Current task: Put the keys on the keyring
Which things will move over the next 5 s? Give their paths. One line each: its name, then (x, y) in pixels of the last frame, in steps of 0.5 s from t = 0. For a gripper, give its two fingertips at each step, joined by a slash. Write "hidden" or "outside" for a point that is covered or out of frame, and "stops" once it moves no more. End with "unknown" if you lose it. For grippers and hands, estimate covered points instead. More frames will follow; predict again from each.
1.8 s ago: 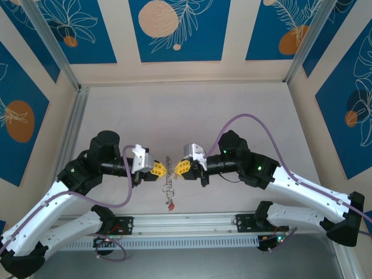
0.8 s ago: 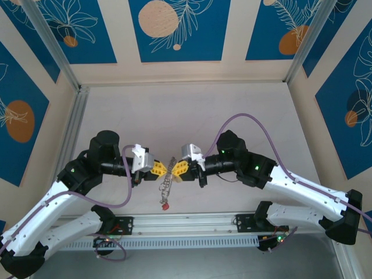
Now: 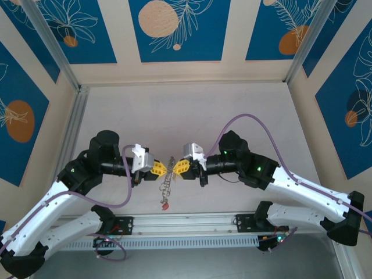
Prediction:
key with yellow tag: (174, 176) (174, 176) (174, 176) (174, 176) (174, 176) (176, 176) (176, 176) (176, 176) (175, 176) (180, 172) (192, 171)
robot's right gripper: (174, 171)/(174, 171) (174, 171)/(174, 171) (174, 172)/(174, 172) (172, 172)/(172, 172) (174, 172)/(174, 172) (174, 171)/(174, 171) (174, 172)/(174, 172) (174, 172)/(174, 172) (173, 173)/(173, 173) (172, 173)/(172, 173) (197, 164)/(197, 164)

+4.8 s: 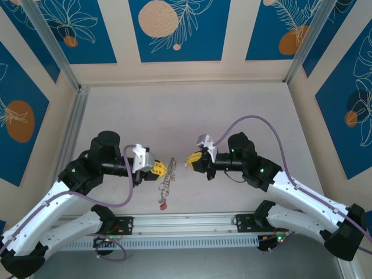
key with yellow tag: (189, 165) (197, 180) (203, 191) (202, 191) (202, 192) (200, 190) (200, 192) (201, 194) stops
robot's left gripper: (166, 171)/(166, 172) (165, 170)/(165, 170) (164, 168)/(164, 169) (164, 167)/(164, 167) (164, 166)/(164, 166) stops
robot's right gripper: (187, 161)/(187, 161) (206, 182)/(206, 182) (201, 183)/(203, 182) (199, 184)/(205, 181) (199, 185)/(204, 183) (201, 183)/(202, 183) (202, 185)/(202, 185) (199, 187)/(203, 185) (203, 192)/(209, 188) (197, 189)/(202, 185) (200, 191)/(205, 188)

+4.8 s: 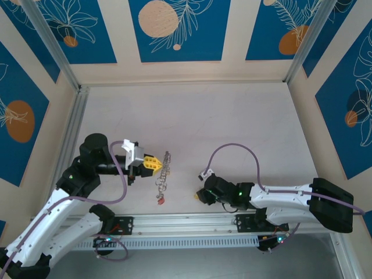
key with yellow tag: (199, 195) (199, 195) (196, 194) (195, 185) (191, 183) (186, 182) (181, 176) (176, 177) (175, 177) stops
robot's left gripper: (162, 165)/(162, 165) (161, 165)/(161, 165) (161, 164)/(161, 164) (161, 164)/(161, 164) (163, 169)/(163, 169) stops
robot's right gripper: (200, 192)/(205, 188) (200, 191)/(203, 188) (201, 189)/(201, 189) (199, 183)/(199, 183) (191, 177)/(191, 177) (187, 173)/(187, 173) (182, 173)/(182, 173) (178, 173)/(178, 173) (173, 173)/(173, 173) stops

